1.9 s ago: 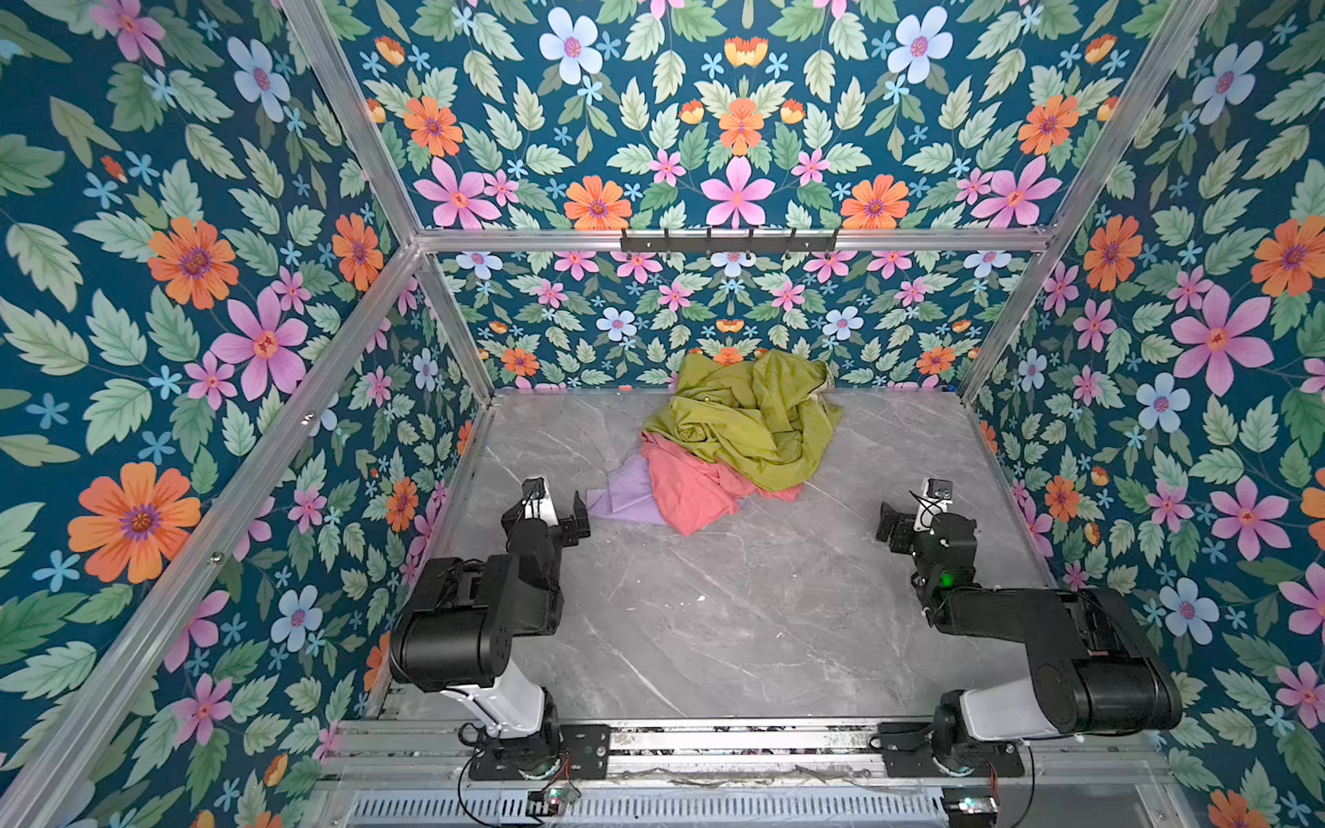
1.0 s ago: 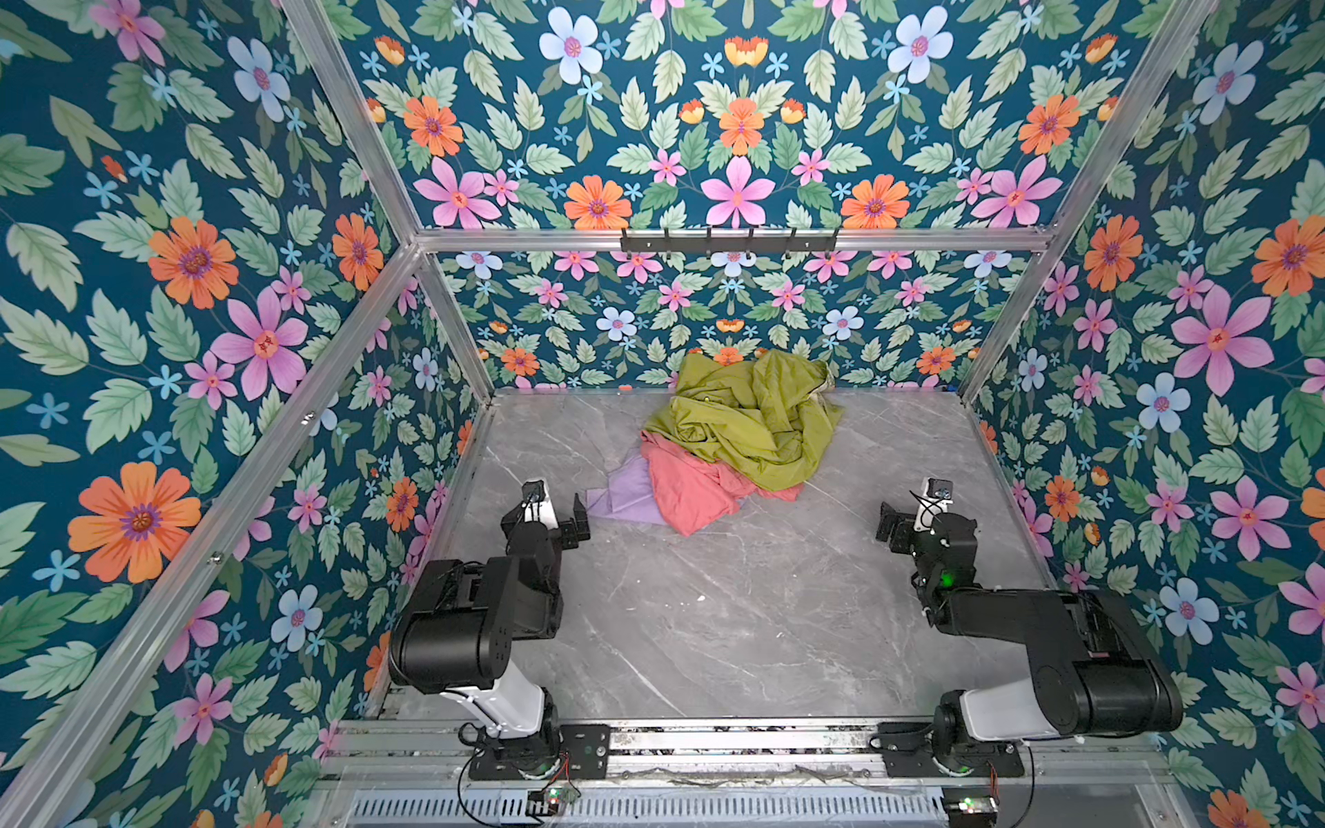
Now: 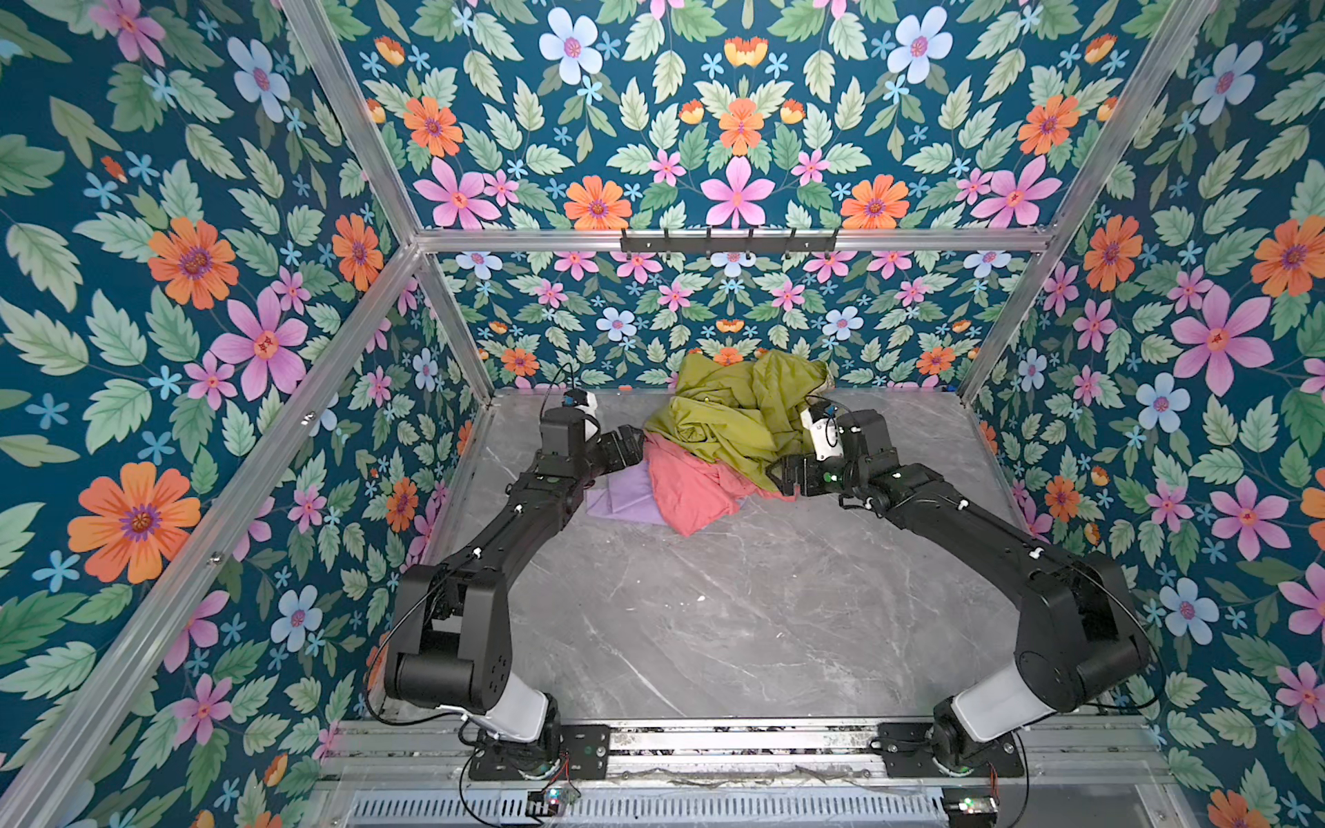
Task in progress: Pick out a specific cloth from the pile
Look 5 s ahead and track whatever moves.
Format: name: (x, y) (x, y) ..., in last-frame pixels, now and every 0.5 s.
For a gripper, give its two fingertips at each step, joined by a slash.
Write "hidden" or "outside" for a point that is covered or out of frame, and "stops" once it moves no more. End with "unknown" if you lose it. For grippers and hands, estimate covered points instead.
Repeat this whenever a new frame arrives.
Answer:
pink cloth: (698, 484) (698, 484) (698, 484) (698, 484) (699, 484) (701, 476) (707, 462) (717, 438) (724, 413) (723, 401) (720, 396)
robot's left gripper: (605, 445)/(643, 434) (640, 466)/(662, 451) (642, 462)/(658, 450) (652, 462)/(660, 455) (664, 451)/(664, 451) (680, 429)/(681, 429) (689, 410)/(690, 410) (707, 380)/(707, 380) (710, 347)/(710, 347) (706, 322)/(707, 322) (693, 304)/(694, 304)
robot's right gripper: (768, 470)/(809, 464) (740, 474)/(779, 461) (734, 474)/(772, 459) (730, 474)/(768, 458) (730, 477)/(767, 461) (730, 467)/(768, 449) (728, 465)/(765, 446) (728, 462)/(766, 440) (731, 461)/(769, 439) stops

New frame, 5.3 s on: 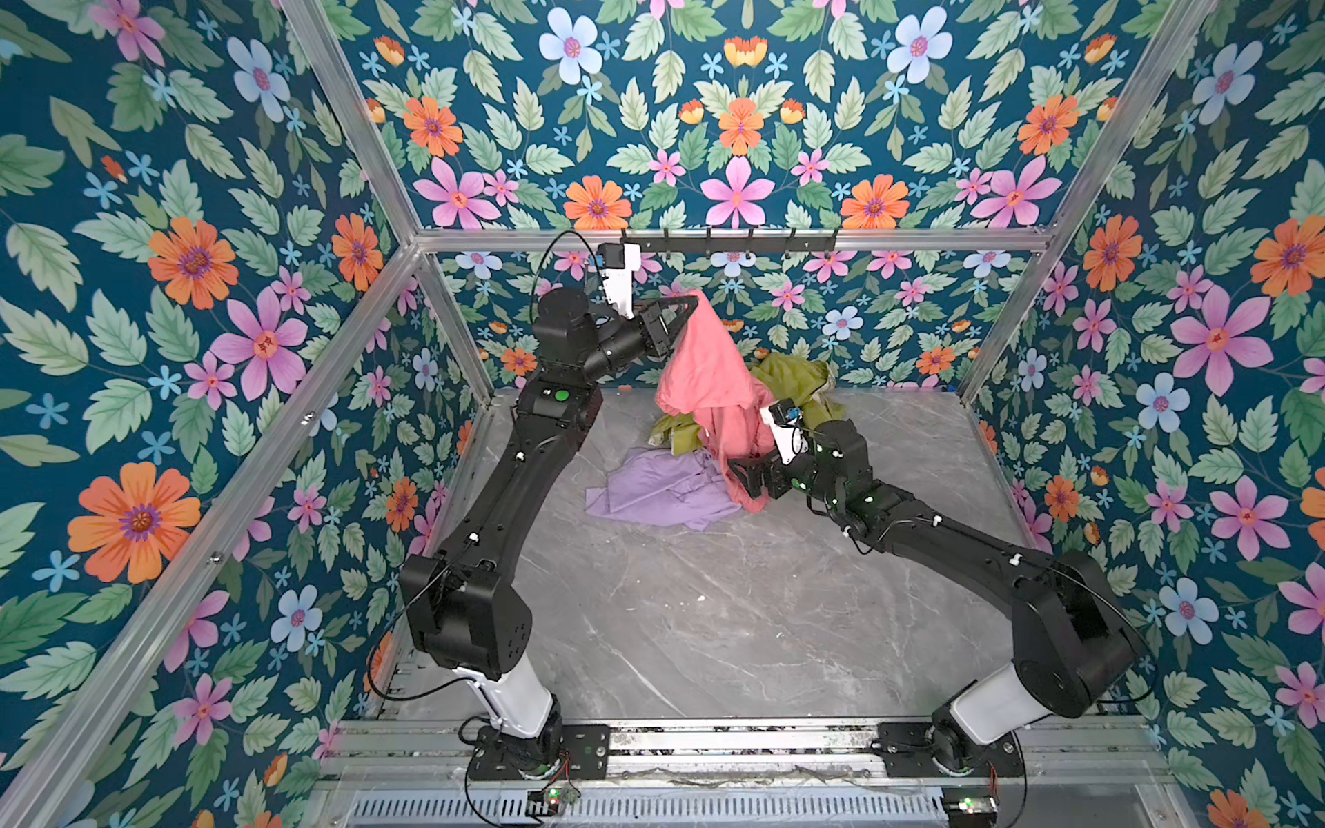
pink cloth: (718, 393) (715, 393) (712, 393) (710, 393) (708, 394) (709, 396) (713, 397) (717, 399) (731, 436) (751, 504) (773, 566)
robot's left gripper: (694, 298)/(695, 298) (695, 299)/(695, 299) (695, 302)/(695, 302) (694, 303)/(694, 303) (689, 299)/(690, 299) (685, 297)/(686, 297) (682, 299)/(682, 299) (679, 299)/(680, 299) (667, 331)/(668, 331) (664, 408)/(665, 408) (697, 519)/(697, 519)
robot's right gripper: (730, 461)/(769, 436) (726, 460)/(766, 441) (721, 456)/(756, 441) (733, 446)/(743, 442) (744, 425)/(746, 423) (747, 419)/(750, 418) (752, 408)/(755, 406) (756, 403)/(758, 401) (776, 421)/(779, 419) (791, 499)/(793, 497) (818, 535)/(820, 532)

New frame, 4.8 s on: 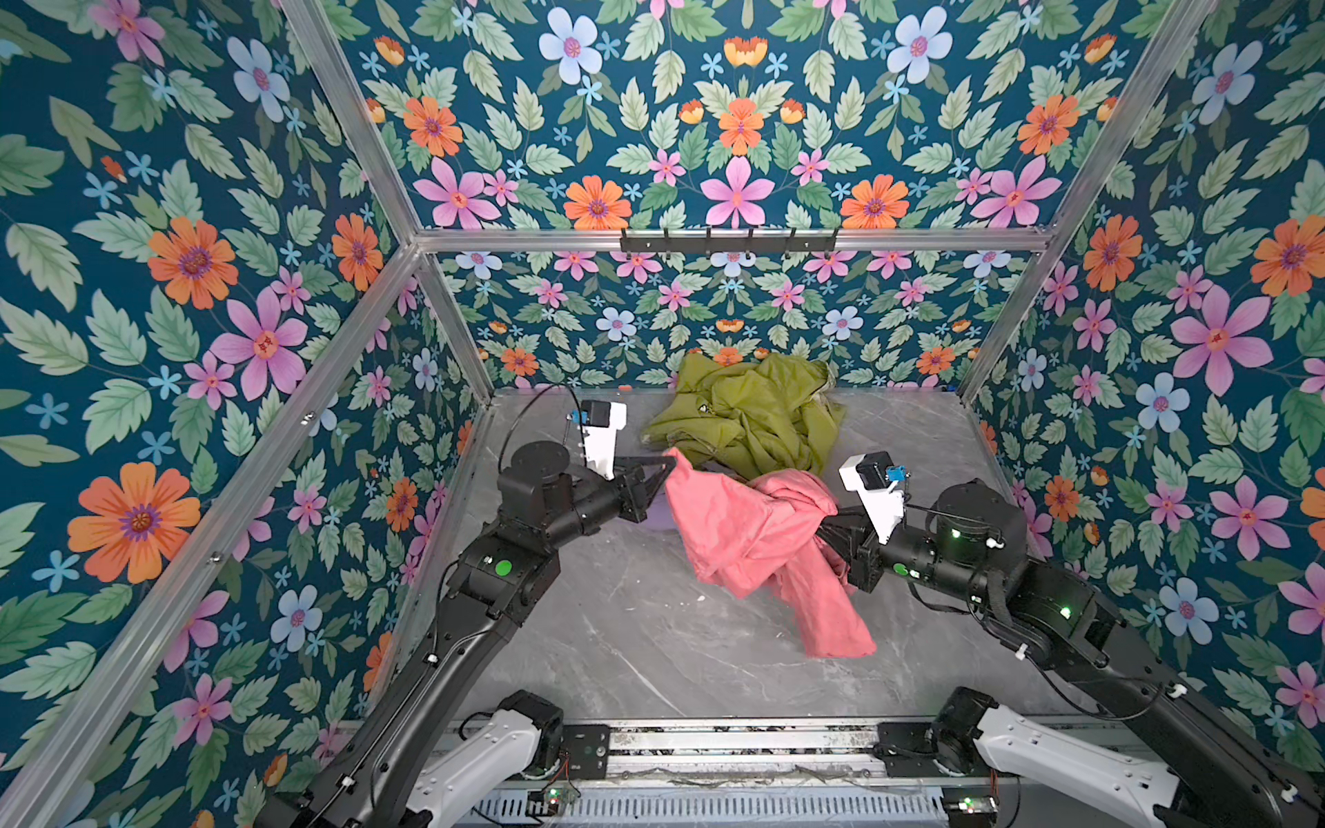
pink cloth: (762, 544) (787, 590) (783, 604) (786, 612) (777, 602) (754, 625) (746, 631) (751, 628) (752, 625) (745, 625) (741, 623)
robot's left gripper: (676, 463)/(676, 463) (709, 571)/(709, 571) (713, 609)/(713, 609) (715, 609)/(733, 609) (694, 592)/(720, 592) (653, 599)/(680, 591) (635, 603)/(662, 592) (650, 576)/(677, 568) (691, 555)/(712, 556) (695, 581)/(714, 582) (689, 590)/(708, 591)
robot's right gripper: (806, 520)/(808, 517) (814, 555)/(817, 552) (803, 566)/(805, 563) (794, 570)/(796, 567) (787, 560)/(789, 557) (741, 595)/(743, 591) (713, 633)/(720, 621) (717, 619)/(736, 583) (800, 676)/(833, 650) (795, 650)/(799, 648) (727, 618)/(729, 616)

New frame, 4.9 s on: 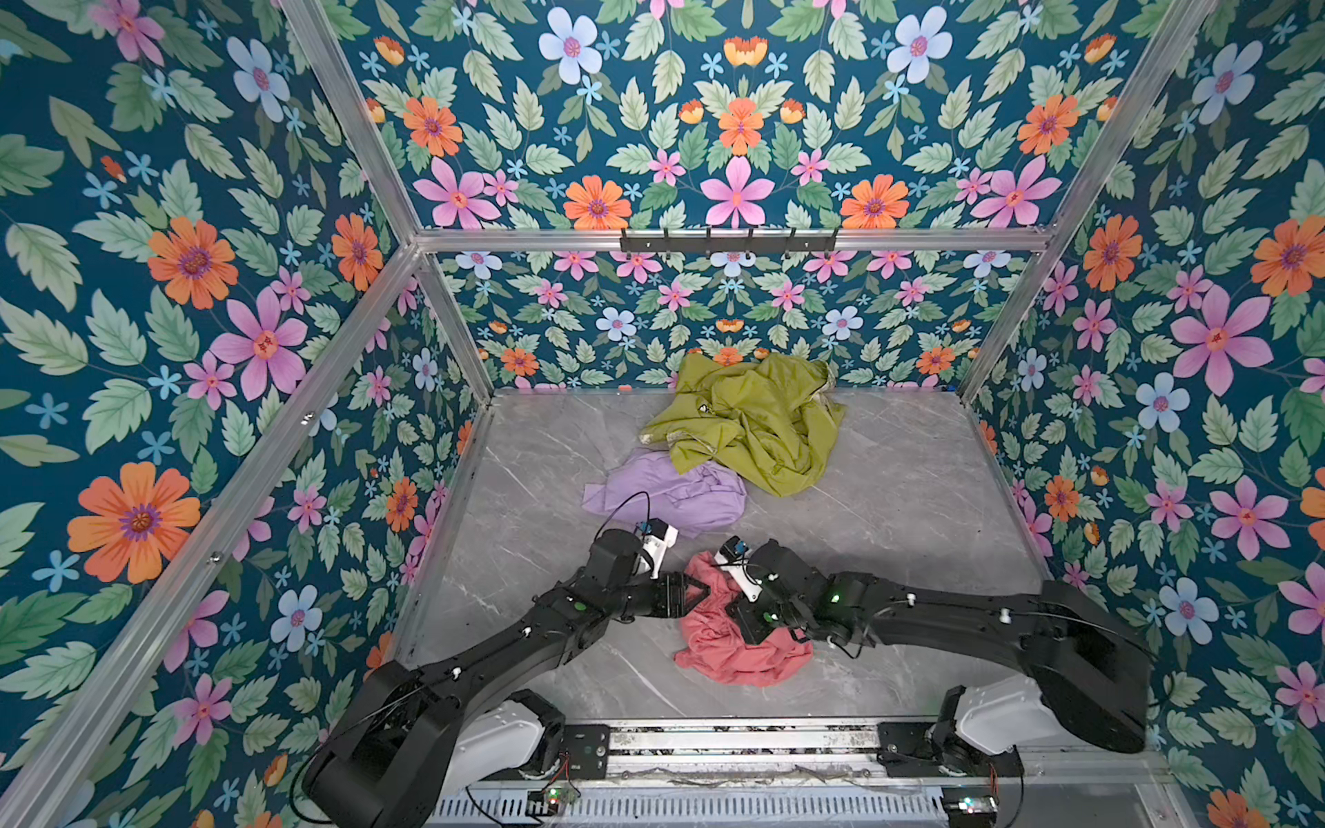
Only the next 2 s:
robot's left gripper: (691, 592)/(709, 592) (656, 559)/(684, 559) (524, 543)/(565, 532) (526, 510)/(563, 505) (522, 502)/(572, 496)
robot's right gripper: (729, 611)/(730, 610) (724, 612)/(752, 580) (856, 532)/(905, 521) (881, 516)/(933, 520) (878, 507)/(927, 509)

